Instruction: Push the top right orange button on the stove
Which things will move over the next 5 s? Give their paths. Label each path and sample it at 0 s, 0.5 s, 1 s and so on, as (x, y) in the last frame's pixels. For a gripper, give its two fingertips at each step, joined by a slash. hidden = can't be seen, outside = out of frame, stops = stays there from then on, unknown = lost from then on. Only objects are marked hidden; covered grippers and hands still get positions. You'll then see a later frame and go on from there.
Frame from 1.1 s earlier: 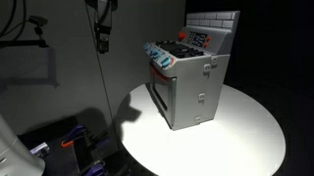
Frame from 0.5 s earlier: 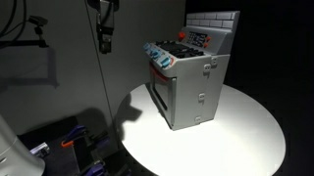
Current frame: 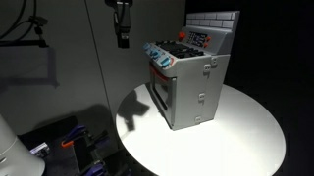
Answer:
black robot gripper: (125, 48)/(122, 47) (150, 41)/(148, 41) (171, 38)/(170, 37) (182, 40)/(181, 40) (185, 40)/(184, 39) (192, 41)/(191, 41) (196, 43)/(195, 42) (200, 43)/(199, 42) (204, 43)/(202, 42) (206, 44)/(204, 43) (207, 45)/(206, 44)

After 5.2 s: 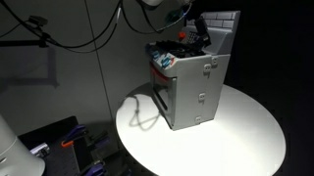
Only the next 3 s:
black robot gripper: (208, 45)/(207, 44) (208, 43)/(207, 42) (209, 41)/(207, 40) (196, 44)/(194, 43) (179, 44)/(177, 44) (159, 44)/(157, 43) (141, 39)/(139, 38)

